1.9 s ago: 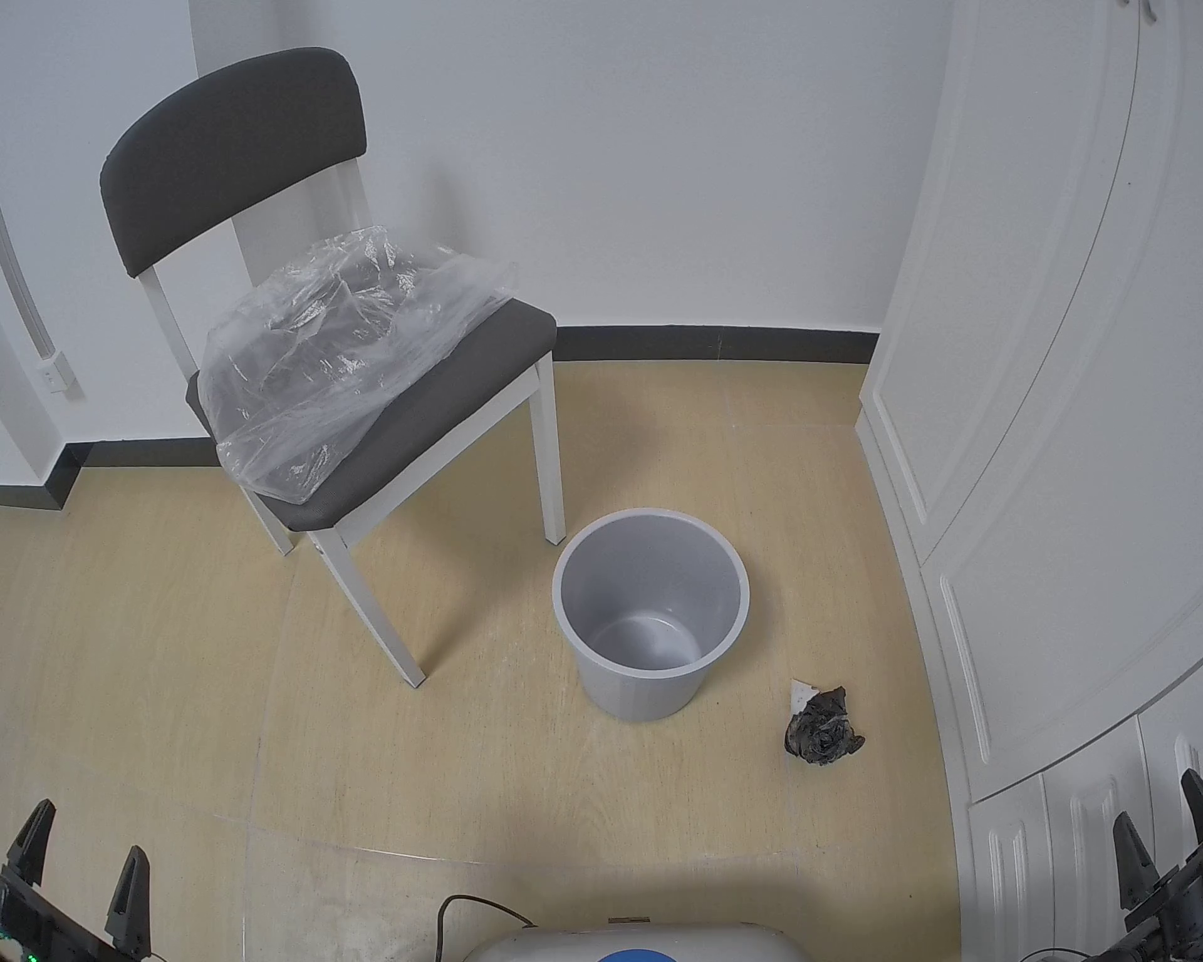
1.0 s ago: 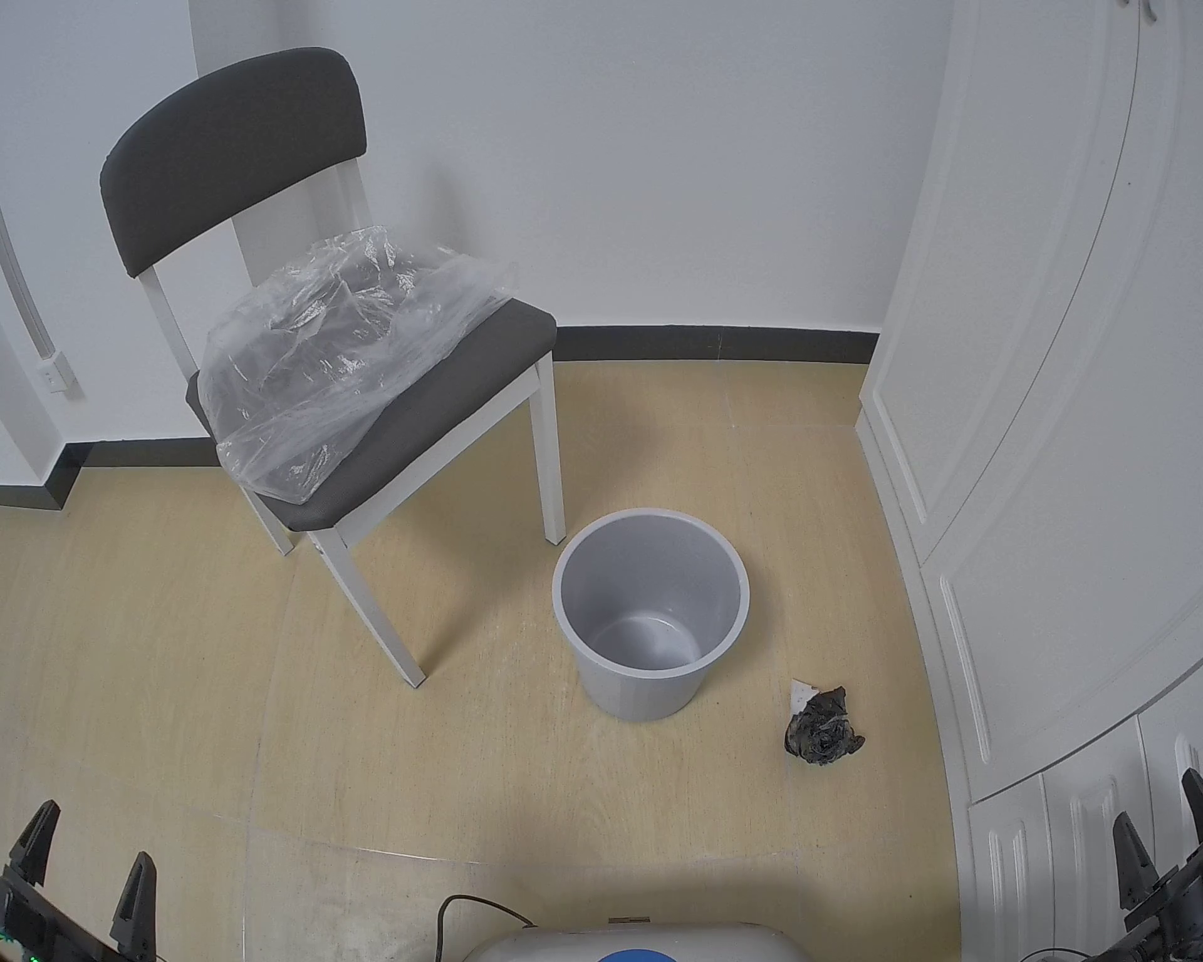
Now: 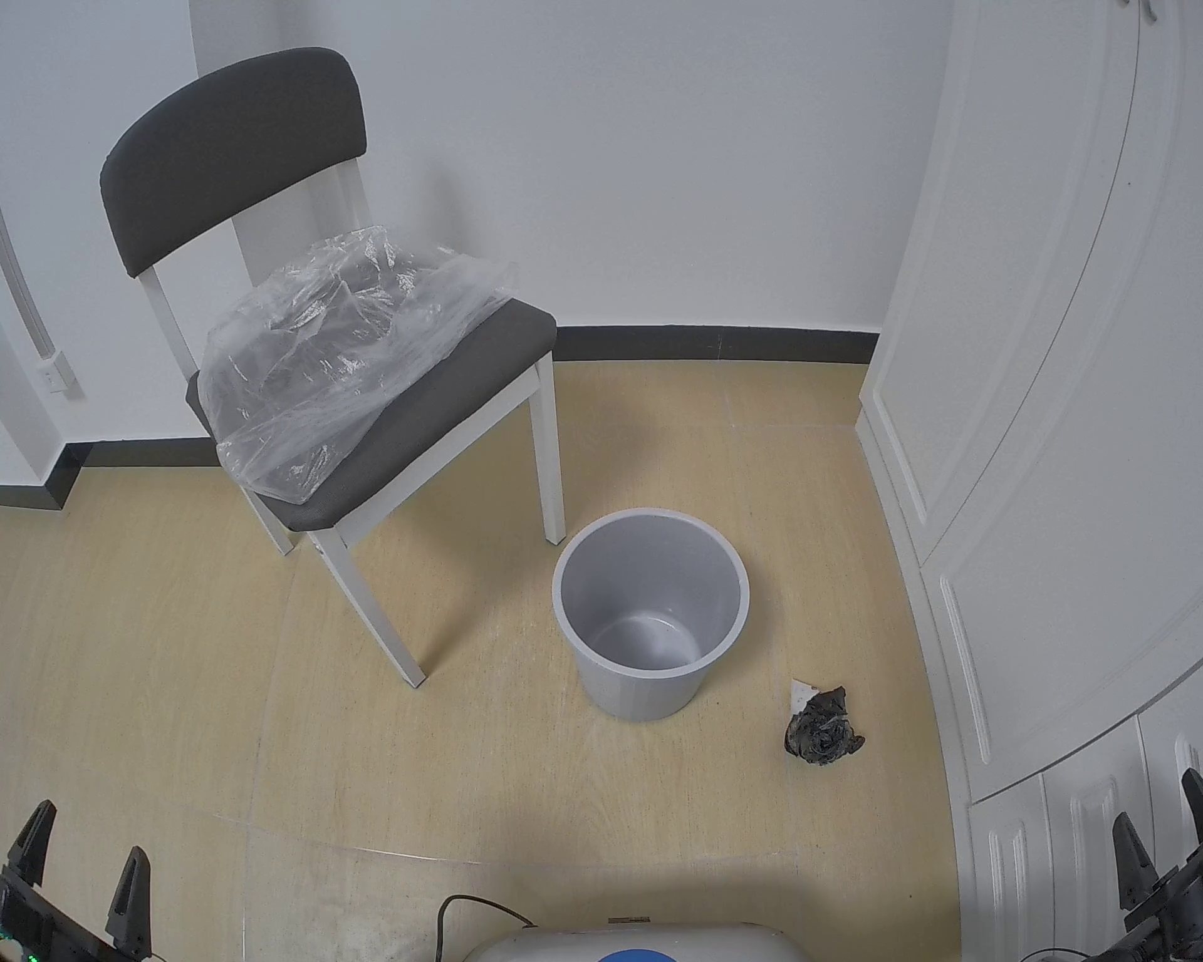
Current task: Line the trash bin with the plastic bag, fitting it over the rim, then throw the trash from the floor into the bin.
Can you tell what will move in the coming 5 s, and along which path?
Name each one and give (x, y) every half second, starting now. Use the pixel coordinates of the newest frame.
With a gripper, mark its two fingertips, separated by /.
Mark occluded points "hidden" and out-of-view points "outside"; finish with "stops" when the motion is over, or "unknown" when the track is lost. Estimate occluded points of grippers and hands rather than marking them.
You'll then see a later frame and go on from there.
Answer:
robot's left gripper: (52, 806)/(139, 850) (54, 805)/(144, 854) (55, 805)/(145, 855) (2, 759)/(64, 800) outside/(40, 788) outside/(42, 711) (10, 584)/(91, 600) (41, 556)/(128, 566) (81, 524)/(172, 529) (116, 489)/(212, 494) (173, 461)/(271, 477)
robot's right gripper: (1122, 817)/(1185, 775) (1121, 818)/(1186, 773) (1143, 797)/outside (1160, 781)/outside (1183, 760)/outside outside (1178, 374)/outside (1051, 352)/(1112, 410) (1016, 383)/(1084, 434) stops

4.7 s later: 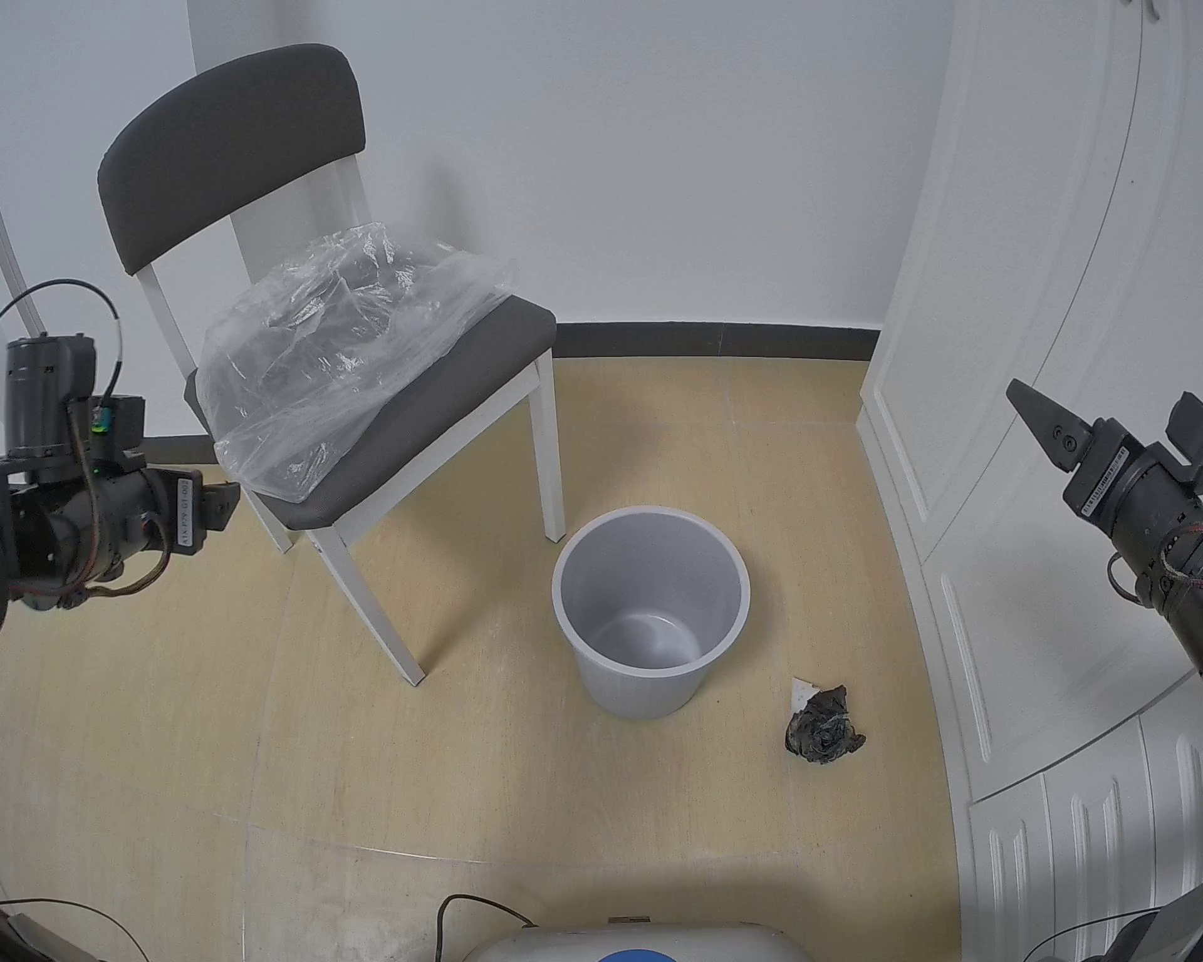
clear plastic bag: (340, 353) (340, 353) (340, 353) (341, 355) (345, 356) (353, 353) (363, 352) (382, 351) (404, 359) (422, 379) (442, 406)
robot's left gripper: (137, 478)/(235, 491) (188, 449)/(284, 464) (197, 464)/(286, 478) (221, 475)/(253, 479) (234, 465)/(238, 466) (230, 437)/(235, 437) (241, 384)/(247, 385) (274, 341)/(281, 342) (322, 295)/(330, 295) (337, 282)/(345, 283) (338, 281)/(347, 282)
robot's right gripper: (1015, 389)/(1085, 437) (1018, 391)/(1090, 437) (1025, 388)/(1096, 435) (1025, 389)/(1095, 437) (1016, 398)/(1087, 445) (1011, 408)/(1083, 452) (1020, 411)/(1091, 454) (1018, 413)/(1089, 456) (1022, 410)/(1092, 453) (1019, 430)/(1091, 462) (1005, 498)/(1080, 501)

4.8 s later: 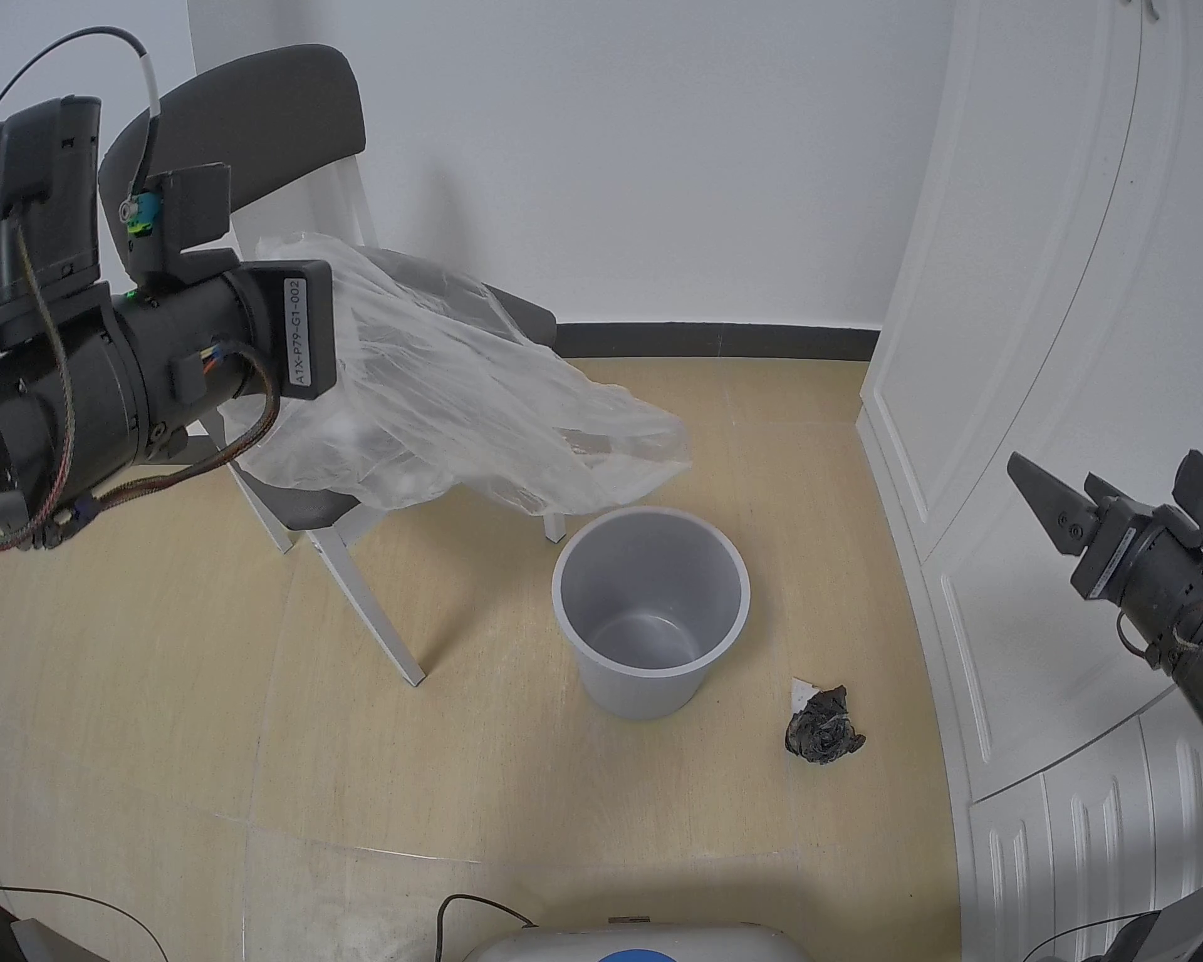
clear plastic bag: (432, 393) (457, 427) (483, 429) (510, 432) (526, 405) (532, 390) (539, 376) (541, 363) (552, 380) (591, 468) (630, 547)
robot's left gripper: (330, 284)/(338, 284) (356, 282)/(365, 283) (398, 261)/(408, 262) (390, 207)/(400, 207) (426, 120)/(436, 119) (436, 84)/(446, 82) (466, 41)/(477, 38) (467, 5)/(478, 0) (482, 25)/(493, 20) (457, 258)/(466, 259) (416, 432)/(424, 434)
robot's right gripper: (1015, 465)/(1088, 482) (1006, 493)/(1080, 499) (969, 551)/(1049, 546) (916, 610)/(1001, 596) (893, 598)/(977, 594) (867, 618)/(950, 610) (834, 632)/(910, 636) (819, 643)/(894, 650) (858, 636)/(862, 637) (888, 587)/(892, 588) (917, 546)/(921, 548)

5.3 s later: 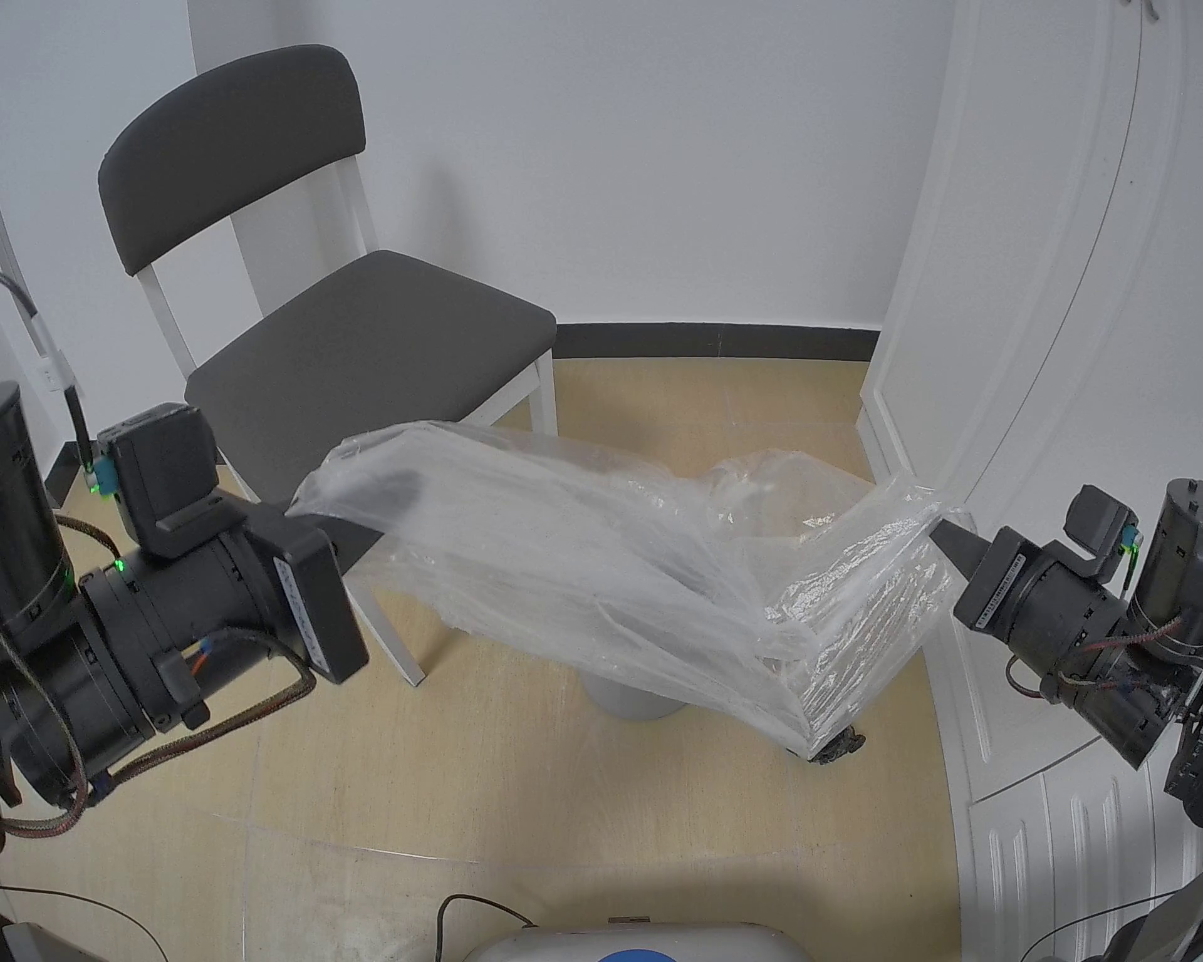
clear plastic bag: (649, 573) (656, 592) (662, 629) (664, 648) (660, 645) (656, 643) (650, 652) (645, 657) (643, 653) (643, 652) (658, 652)
robot's left gripper: (408, 482)/(416, 484) (389, 543)/(396, 545) (390, 604)/(397, 606) (390, 632)/(396, 634) (370, 641)/(377, 643) (364, 641)/(370, 642) (358, 649)/(364, 651) (346, 641)/(352, 644) (341, 636)/(347, 638) (342, 632)/(348, 635) (365, 623)/(371, 625)
robot's right gripper: (932, 524)/(935, 526) (954, 506)/(958, 508) (952, 536)/(957, 536) (962, 561)/(966, 561) (970, 566)/(975, 566) (980, 563)/(984, 563) (985, 566)/(990, 566) (988, 571)/(993, 570) (991, 574)/(995, 573) (990, 573)/(994, 572) (978, 551)/(982, 550)

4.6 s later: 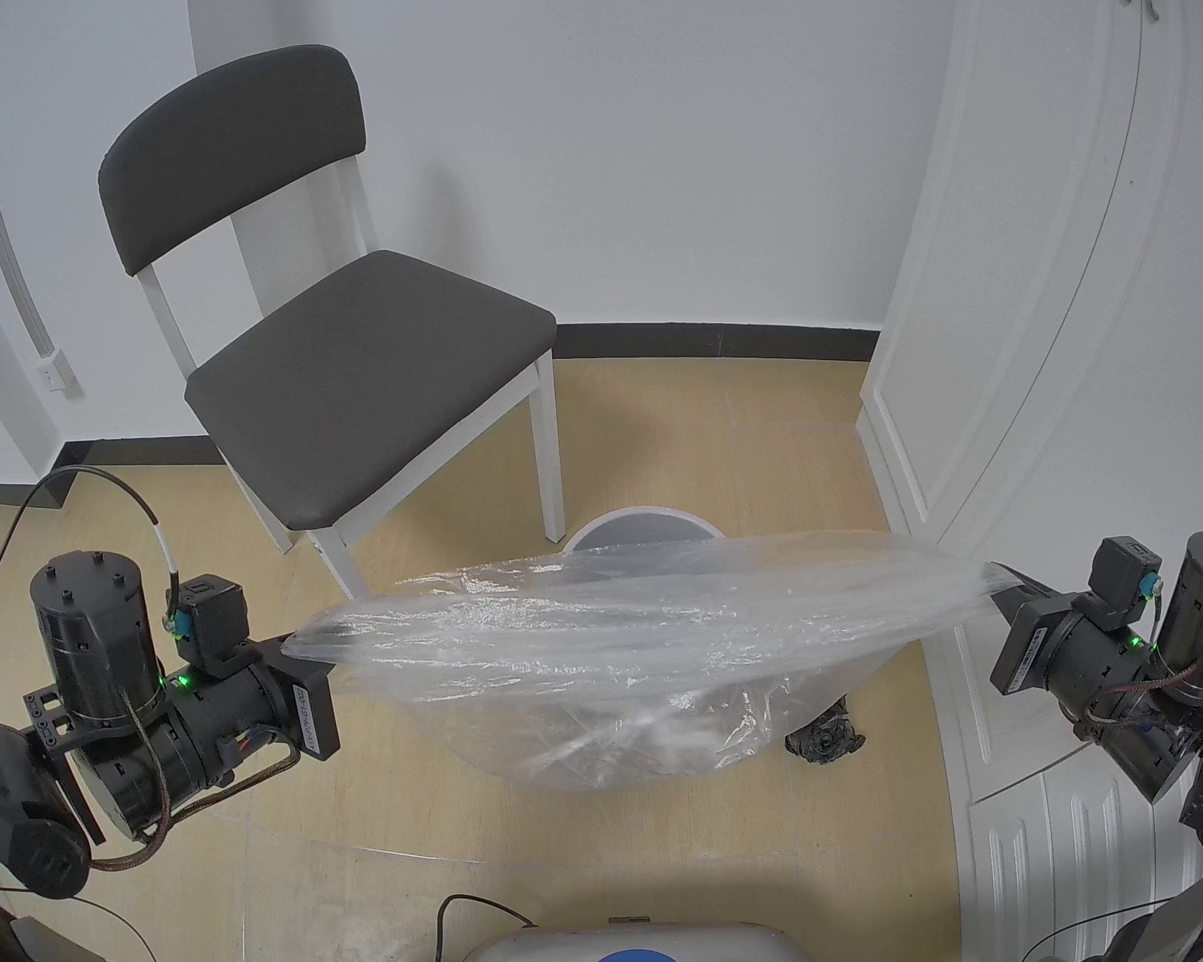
clear plastic bag: (643, 652) (662, 652) (679, 654) (680, 657) (681, 643) (680, 592) (675, 549) (672, 542) (679, 550) (673, 569) (666, 589)
robot's left gripper: (343, 631)/(349, 633) (380, 620)/(386, 622) (430, 608)/(436, 609) (463, 600)/(470, 601) (524, 588)/(531, 588) (565, 525)/(571, 526) (569, 482)/(576, 482) (559, 456)/(565, 455) (572, 443)/(579, 443) (562, 481)/(568, 480) (565, 503)/(570, 502)
robot's right gripper: (988, 572)/(992, 571) (970, 554)/(975, 553) (946, 559)/(951, 558) (911, 564)/(916, 564) (838, 574)/(843, 573) (762, 510)/(767, 509) (775, 474)/(781, 475) (786, 468)/(791, 469) (787, 471)/(792, 472) (774, 489)/(779, 489) (741, 516)/(745, 516)

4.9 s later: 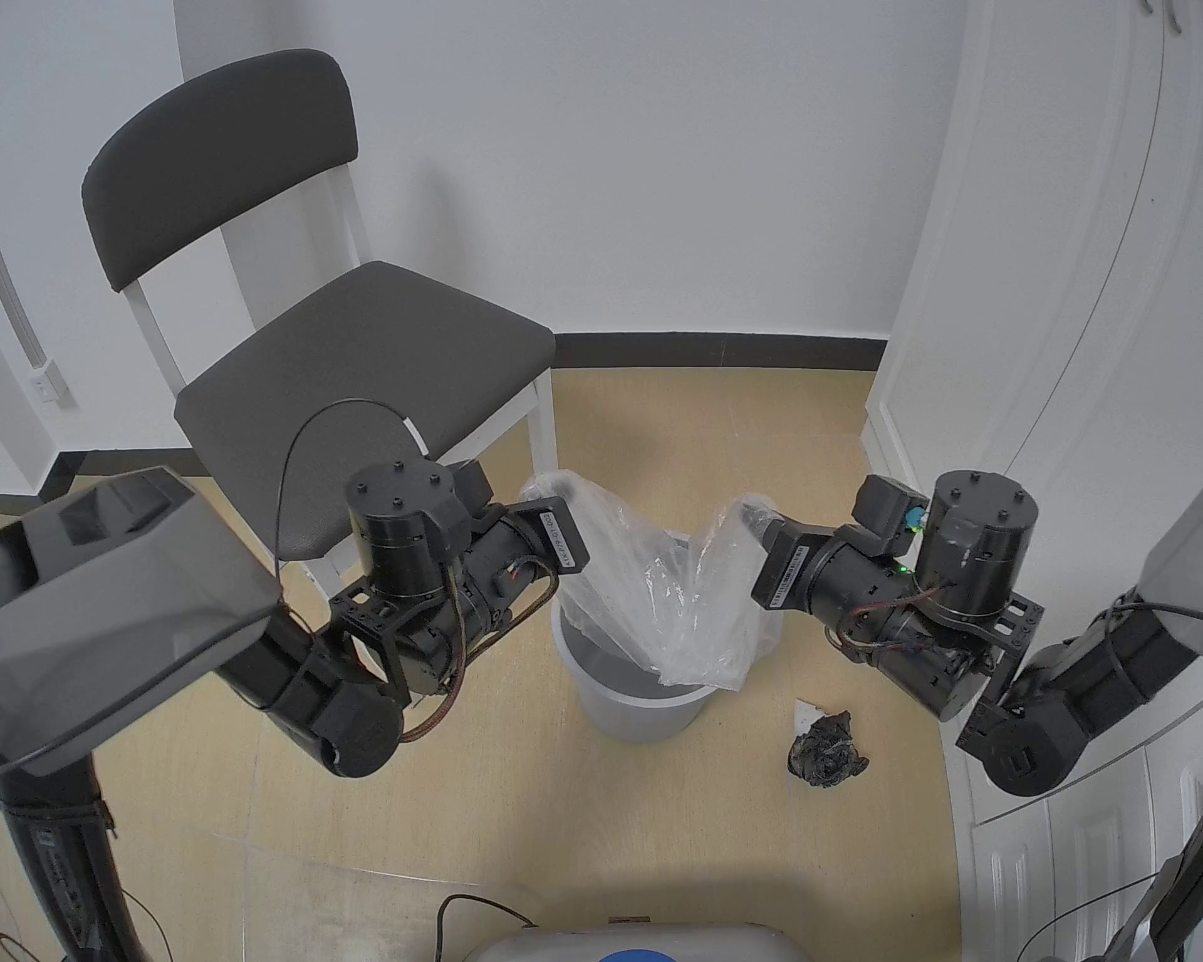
clear plastic bag: (665, 586) (668, 599) (671, 611) (673, 615) (669, 610) (653, 605) (649, 607) (658, 608) stops
robot's left gripper: (561, 490)/(566, 489) (563, 541)/(568, 540) (561, 550)/(565, 548) (568, 541)/(573, 540) (566, 533)/(570, 531) (535, 514)/(539, 512) (547, 520)/(552, 519) (562, 526)/(565, 525) (573, 539)/(578, 537) (560, 535)/(565, 533) (539, 527)/(543, 525)
robot's right gripper: (747, 512)/(751, 512) (717, 558)/(721, 559) (726, 578)/(730, 578) (752, 570)/(755, 570) (746, 571)/(750, 571) (717, 560)/(720, 561) (704, 583)/(708, 584) (733, 564)/(736, 566) (743, 556)/(747, 558) (752, 554)/(755, 555) (769, 553)/(773, 554)

